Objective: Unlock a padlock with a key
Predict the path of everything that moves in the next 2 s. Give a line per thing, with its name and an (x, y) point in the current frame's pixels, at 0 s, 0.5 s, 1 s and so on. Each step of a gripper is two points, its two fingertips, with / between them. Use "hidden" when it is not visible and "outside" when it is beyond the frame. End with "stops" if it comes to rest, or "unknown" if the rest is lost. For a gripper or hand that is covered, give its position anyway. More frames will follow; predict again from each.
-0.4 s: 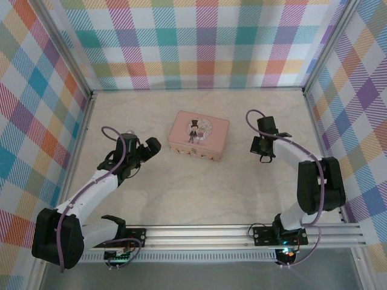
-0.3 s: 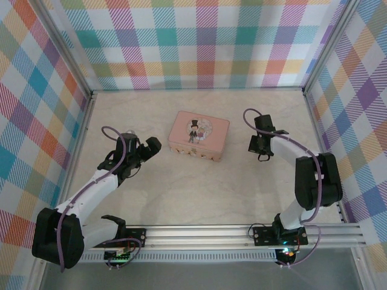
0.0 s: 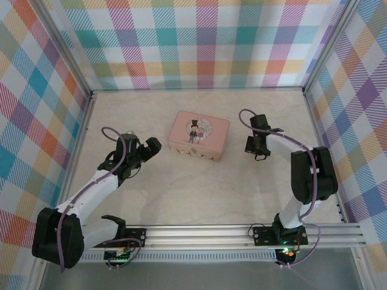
robot's left gripper: (139, 152)/(155, 142) (139, 152)/(156, 142) (130, 135)/(150, 126) (113, 140)/(134, 135) (116, 147)/(137, 145)
robot's right gripper: (256, 147)/(257, 147) (250, 140)/(266, 144) (262, 129)/(283, 135) (273, 135)/(295, 142) (264, 138)/(285, 142)

